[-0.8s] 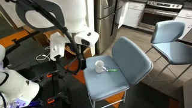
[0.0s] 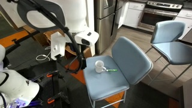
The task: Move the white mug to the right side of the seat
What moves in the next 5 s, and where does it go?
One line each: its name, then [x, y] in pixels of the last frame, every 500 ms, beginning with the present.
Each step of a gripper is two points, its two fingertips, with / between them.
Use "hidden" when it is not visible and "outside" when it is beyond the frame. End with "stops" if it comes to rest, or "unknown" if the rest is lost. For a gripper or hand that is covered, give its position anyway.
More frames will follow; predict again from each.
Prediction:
white mug: [100, 67] [100, 67] [100, 67] [100, 67] [100, 67] [100, 67] [100, 67] [101, 68] [104, 73] [107, 76] [109, 77]
gripper: [84, 68]/[80, 57] [89, 63]/[86, 54] [95, 68]/[95, 59] [96, 70]/[97, 62] [99, 73]/[99, 65] [101, 72]/[101, 67] [101, 68]/[101, 67] [103, 70]/[103, 69] [106, 75]/[105, 74] [109, 80]/[109, 79] [111, 79]/[111, 78]

